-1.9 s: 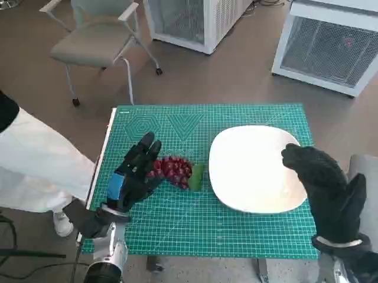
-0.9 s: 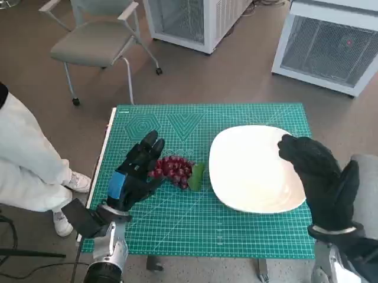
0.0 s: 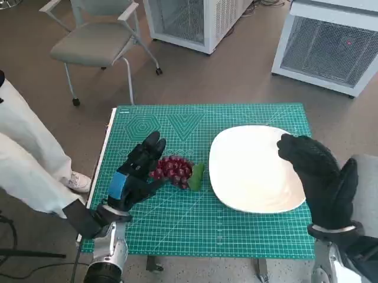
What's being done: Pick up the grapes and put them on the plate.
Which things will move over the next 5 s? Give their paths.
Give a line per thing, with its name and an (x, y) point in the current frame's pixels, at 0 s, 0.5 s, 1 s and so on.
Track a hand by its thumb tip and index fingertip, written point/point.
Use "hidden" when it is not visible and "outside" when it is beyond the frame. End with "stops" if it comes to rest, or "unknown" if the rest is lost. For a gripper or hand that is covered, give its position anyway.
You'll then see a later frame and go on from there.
left robot hand: (169, 179)/(165, 139) (164, 176)/(156, 127) (157, 180)/(159, 128) (160, 188)/(168, 137) (162, 192)/(176, 143) (161, 188)/(180, 141) (165, 183)/(180, 144) (167, 180)/(182, 144) (167, 181)/(183, 146) (167, 181)/(183, 148) (168, 181)/(183, 152)
right robot hand: (353, 159)/(283, 136) (354, 159)/(284, 135) (356, 157)/(285, 132) (358, 156)/(287, 131) (359, 156)/(288, 131) (360, 156)/(288, 131) (360, 156)/(288, 131) (361, 160)/(289, 135) stops

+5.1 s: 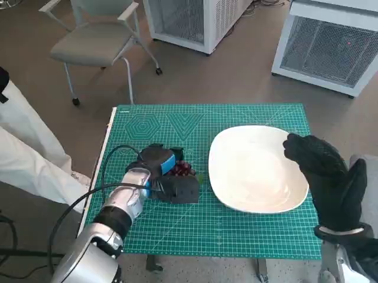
bunch of red grapes: (174, 173) (173, 173) (170, 172) (167, 164) (164, 151) (165, 146) (168, 146) (176, 145) (217, 136) (266, 126) (264, 134)
left robot hand: (168, 181)/(182, 153) (167, 180)/(181, 153) (165, 178)/(178, 152) (164, 169)/(177, 146) (162, 155)/(179, 135) (161, 145)/(179, 130) (163, 144)/(183, 128) (172, 142)/(192, 128) (209, 132)/(233, 119) (255, 121)/(285, 110) (264, 130)/(290, 121)
right robot hand: (362, 159)/(289, 135) (359, 158)/(288, 135) (358, 158)/(287, 135) (358, 157)/(286, 134) (357, 156)/(286, 133) (357, 155)/(286, 131) (358, 153)/(286, 130) (360, 154)/(288, 130) (363, 155)/(290, 130) (368, 158)/(293, 131) (374, 160)/(297, 133)

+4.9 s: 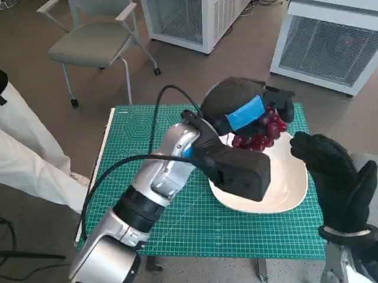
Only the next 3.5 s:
bunch of red grapes: (262, 132) (272, 141) (272, 154) (273, 166) (273, 171) stops
left robot hand: (263, 128)/(290, 119) (269, 139)/(289, 130) (263, 139)/(285, 114) (257, 140)/(281, 99) (231, 139)/(245, 87) (192, 151)/(194, 105) (176, 162)/(177, 122) (175, 166)/(178, 126)
right robot hand: (374, 160)/(297, 133) (376, 160)/(299, 131) (373, 160)/(297, 132) (370, 160)/(296, 132) (369, 160)/(295, 132) (369, 158)/(295, 131) (368, 155)/(294, 129) (367, 151)/(293, 127)

